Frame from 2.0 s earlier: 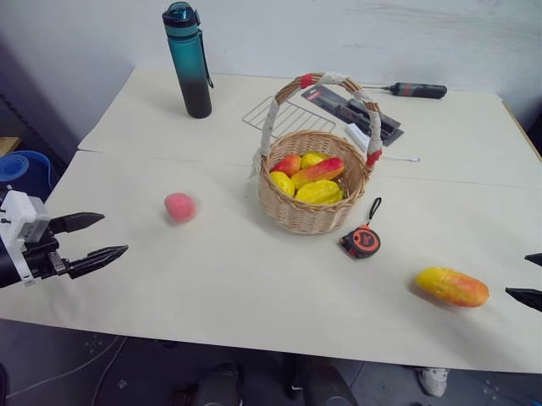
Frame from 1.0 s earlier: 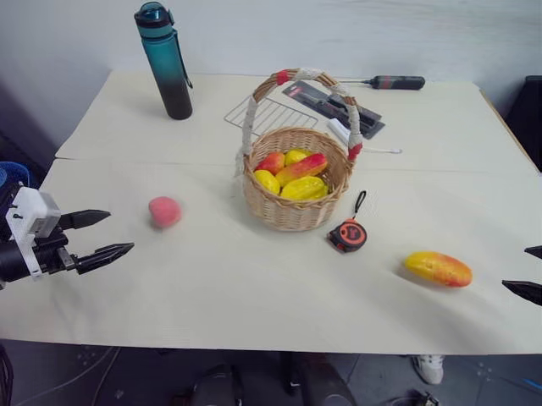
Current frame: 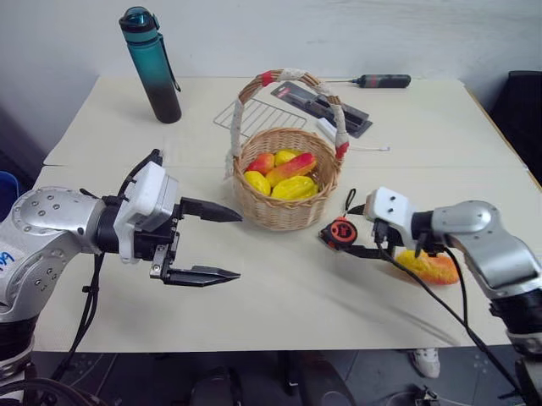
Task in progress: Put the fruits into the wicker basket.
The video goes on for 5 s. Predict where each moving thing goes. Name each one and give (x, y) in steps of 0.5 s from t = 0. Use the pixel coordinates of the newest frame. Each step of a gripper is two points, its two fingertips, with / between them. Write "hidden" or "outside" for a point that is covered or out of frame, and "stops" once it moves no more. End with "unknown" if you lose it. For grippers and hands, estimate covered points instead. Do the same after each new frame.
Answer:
orange and black tape measure: (339, 233) (338, 230) (340, 228) (339, 220) (333, 224) (328, 224) (326, 229) (345, 216) (432, 185) (497, 257) (489, 252)
yellow-orange papaya: (428, 266) (424, 265) (422, 264) (425, 265) (421, 263) (418, 262) (421, 264) (424, 266) (434, 271) (425, 261) (416, 258)
wicker basket: (285, 171) (284, 171) (282, 171) (283, 171) (280, 170) (276, 170) (278, 171) (282, 169) (291, 169) (281, 167) (271, 168)
left gripper: (243, 219)/(240, 275) (248, 217)/(246, 273) (252, 210)/(251, 266) (253, 205)/(252, 260) (252, 202)/(252, 257) (251, 200)/(251, 256) (249, 200)/(250, 256) (252, 198)/(252, 254) (267, 193)/(268, 251) (277, 191)/(277, 250) (235, 182)/(242, 235)
right gripper: (345, 211)/(334, 246) (337, 216)/(327, 243) (332, 219)/(321, 238) (335, 214)/(327, 236) (342, 214)/(326, 237) (343, 215)/(319, 233) (325, 220)/(307, 231) (337, 209)/(326, 225) (419, 179)/(409, 191) (481, 247)/(474, 255) (484, 158)/(455, 184)

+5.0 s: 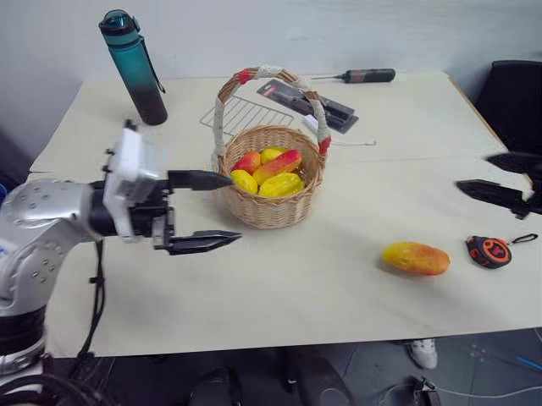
orange and black tape measure: (489, 252) (507, 267) (510, 269) (508, 268) (515, 273) (515, 274) (515, 274) hidden hidden hidden (514, 271)
pink peach: hidden (158, 211) (160, 211) (158, 206) (256, 148) (267, 163) (278, 178) (287, 190) (286, 190) (279, 189) (282, 186)
yellow-orange papaya: (416, 258) (433, 270) (436, 271) (435, 270) (442, 272) (442, 273) (442, 274) (442, 274) (440, 271) (322, 164) (301, 167)
wicker basket: (271, 168) (291, 167) (295, 167) (294, 167) (305, 167) (305, 168) (305, 169) (305, 170) (304, 169) (296, 167) (296, 166)
left gripper: (235, 182)/(242, 235) (80, 211)/(118, 229) (135, 195)/(166, 211) (153, 196)/(174, 211) (254, 135)/(275, 167) (261, 160)/(269, 201) (268, 184)/(264, 236) (274, 199)/(262, 259) (271, 193)/(263, 252) (250, 178)/(247, 235) (247, 172)/(247, 228)
right gripper: (484, 158)/(455, 184) (333, 195)/(336, 249) (322, 184)/(319, 236) (320, 180)/(314, 229) (340, 171)/(324, 216) (383, 200)/(369, 243) (426, 228)/(413, 271) (450, 246)/(438, 287) (441, 261)/(431, 289) (327, 162)/(309, 198) (309, 142)/(284, 174)

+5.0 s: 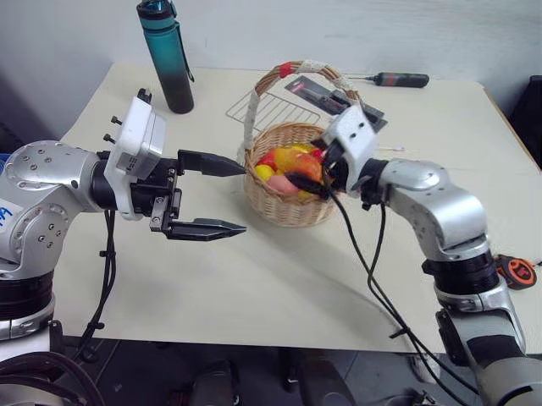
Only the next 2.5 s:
pink peach: (282, 186) (276, 186) (279, 186) (304, 173) (369, 177) (392, 186)
yellow-orange papaya: (301, 167) (305, 165) (309, 166) (333, 158) (396, 160) (423, 175)
wicker basket: (296, 166) (293, 165) (296, 165) (328, 156) (398, 158) (423, 173)
left gripper: (247, 172)/(247, 228) (246, 167)/(246, 222) (255, 159)/(257, 215) (254, 157)/(258, 210) (258, 147)/(262, 201) (261, 145)/(263, 200)
right gripper: (309, 142)/(284, 174) (374, 151)/(343, 173) (345, 140)/(321, 145) (383, 129)/(372, 134) (460, 132)/(448, 137) (488, 155)/(474, 158)

